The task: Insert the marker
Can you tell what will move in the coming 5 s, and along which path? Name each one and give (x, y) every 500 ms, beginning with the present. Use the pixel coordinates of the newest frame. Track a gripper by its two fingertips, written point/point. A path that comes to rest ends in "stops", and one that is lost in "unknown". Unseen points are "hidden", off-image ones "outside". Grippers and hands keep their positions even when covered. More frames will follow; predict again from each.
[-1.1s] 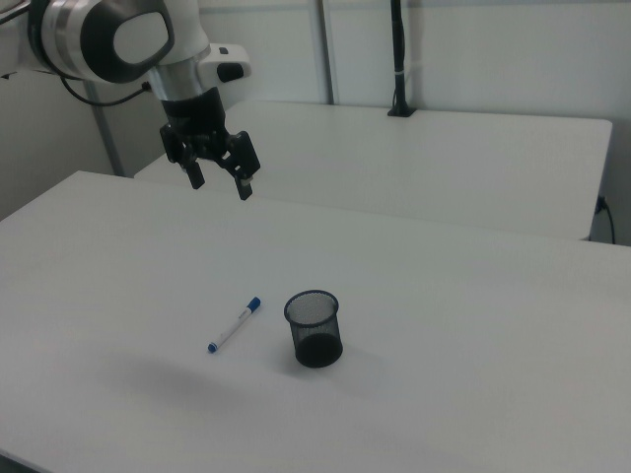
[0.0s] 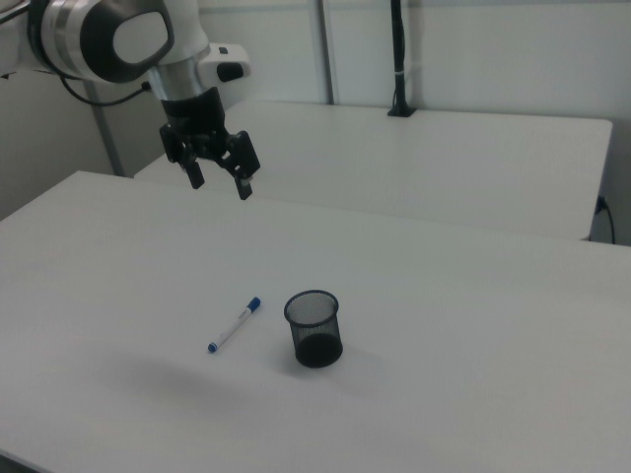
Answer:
blue and white marker: (235, 325) (235, 325) (235, 325) (235, 325) (235, 325) (235, 325) (236, 320) (239, 313) (268, 289) (297, 266) (313, 261)
gripper: (246, 196)/(202, 186) (251, 198)/(202, 193) (256, 222)/(207, 218) (275, 263)/(231, 257) (265, 291)/(228, 281) (262, 307)/(234, 299) (260, 312)/(247, 308) (261, 298)/(255, 296) (282, 229)/(276, 227) (324, 216)/(317, 214) (329, 234)/(322, 232)

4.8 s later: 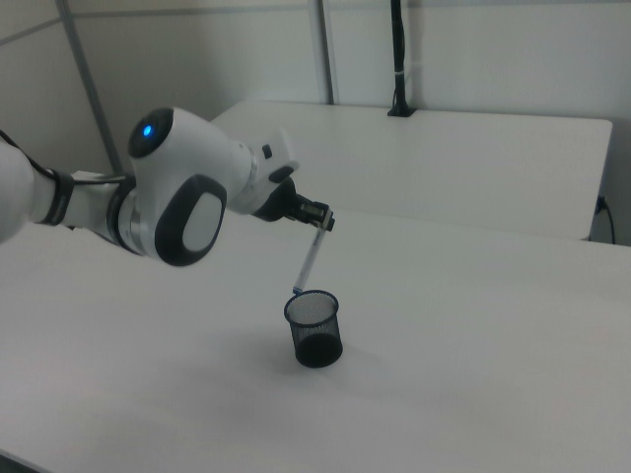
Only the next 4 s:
blue and white marker: (313, 253) (314, 270) (315, 286) (317, 303) (318, 320) stops
gripper: (331, 224)/(324, 222) (330, 240)/(323, 240) (336, 258)/(329, 257) (328, 273)/(321, 272) (338, 267)/(311, 263) (348, 236)/(314, 225) (287, 192)/(252, 178) (218, 203)/(182, 188) (226, 198)/(189, 184)

